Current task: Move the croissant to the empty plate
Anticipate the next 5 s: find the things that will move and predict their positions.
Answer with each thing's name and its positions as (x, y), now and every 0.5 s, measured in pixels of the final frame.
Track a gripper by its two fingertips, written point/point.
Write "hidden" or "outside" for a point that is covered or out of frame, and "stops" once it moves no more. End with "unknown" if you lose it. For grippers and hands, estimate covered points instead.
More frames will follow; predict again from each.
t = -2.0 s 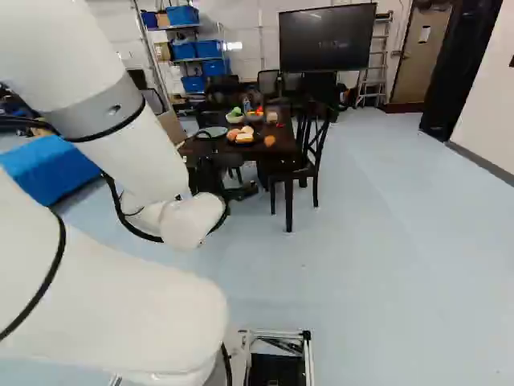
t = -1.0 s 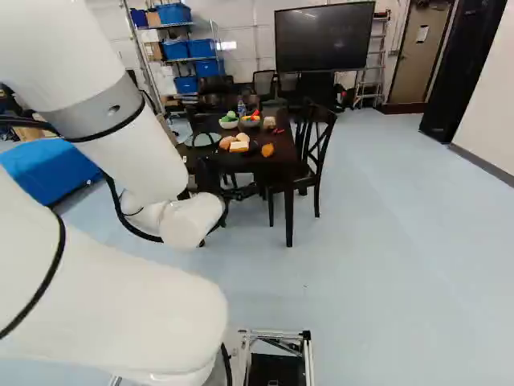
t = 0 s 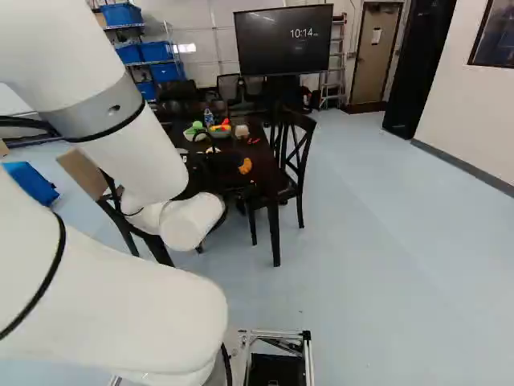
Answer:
golden brown croissant: (245, 166) (249, 173) stops
black two-finger gripper: (227, 184)/(256, 187) (227, 184)/(256, 187) (227, 184)/(256, 187) (227, 180)/(256, 183) (228, 168)/(257, 171) (229, 159)/(258, 161) (230, 152)/(259, 153) (230, 153)/(259, 153) (231, 159)/(260, 158) (231, 162)/(261, 161) (231, 165)/(262, 163)

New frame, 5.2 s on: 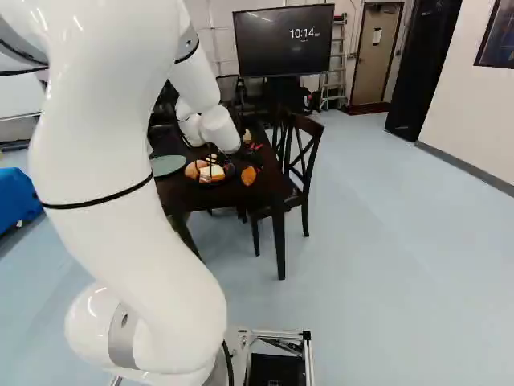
golden brown croissant: (249, 175) (249, 175) (249, 175) (249, 175) (249, 175) (249, 175) (248, 175) (247, 175) (247, 175) (247, 173) (245, 164)
black two-finger gripper: (231, 166)/(262, 164) (232, 170)/(262, 168) (234, 172)/(264, 170) (233, 173)/(264, 171) (232, 174)/(263, 172) (233, 175)/(261, 172) (237, 176)/(258, 173) (240, 176)/(255, 173) (240, 176)/(255, 173) (240, 174)/(255, 170) (238, 164)/(252, 161)

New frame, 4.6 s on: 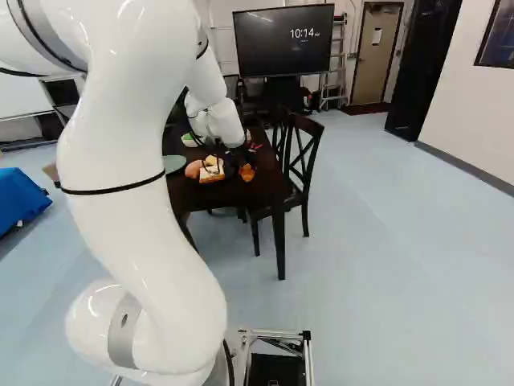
golden brown croissant: (247, 171) (244, 162) (237, 154) (228, 147) (217, 142) (206, 139) (196, 140) (186, 140) (175, 141) (165, 141) (158, 142)
black two-finger gripper: (240, 172)/(255, 169) (237, 162)/(251, 159) (229, 155)/(244, 152) (221, 148)/(235, 145) (210, 143)/(225, 139) (199, 140)/(214, 137) (189, 141)/(203, 137) (178, 142)/(193, 138) (168, 143)/(182, 139) (158, 143)/(172, 139) (151, 143)/(166, 139)

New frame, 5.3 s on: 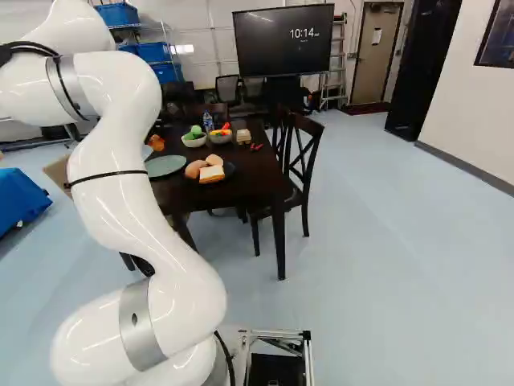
golden brown croissant: (157, 143) (159, 150) (160, 155) (161, 160) (163, 165) stops
black two-finger gripper: (150, 145)/(165, 141) (152, 151)/(166, 147) (153, 156)/(168, 152) (152, 160)/(169, 155) (150, 163)/(172, 157) (147, 164)/(175, 157) (147, 163)/(175, 156) (145, 158)/(173, 152) (142, 152)/(170, 146) (139, 147)/(167, 141) (137, 142)/(165, 136)

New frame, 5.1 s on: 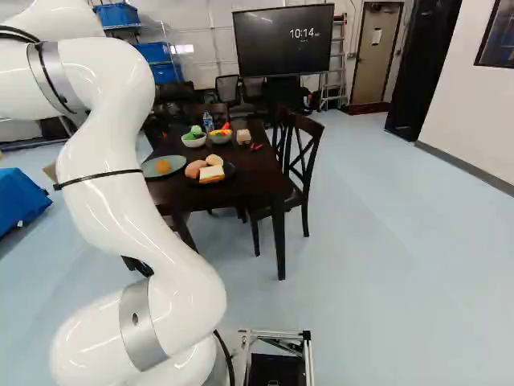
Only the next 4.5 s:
black two-finger gripper: (137, 141)/(165, 135) (140, 140)/(168, 135) (146, 140)/(174, 136) (157, 141)/(186, 138) (173, 145)/(201, 143) (188, 150)/(217, 149) (204, 154)/(233, 155) (212, 164)/(241, 166) (219, 174)/(249, 176) (226, 182)/(255, 185)

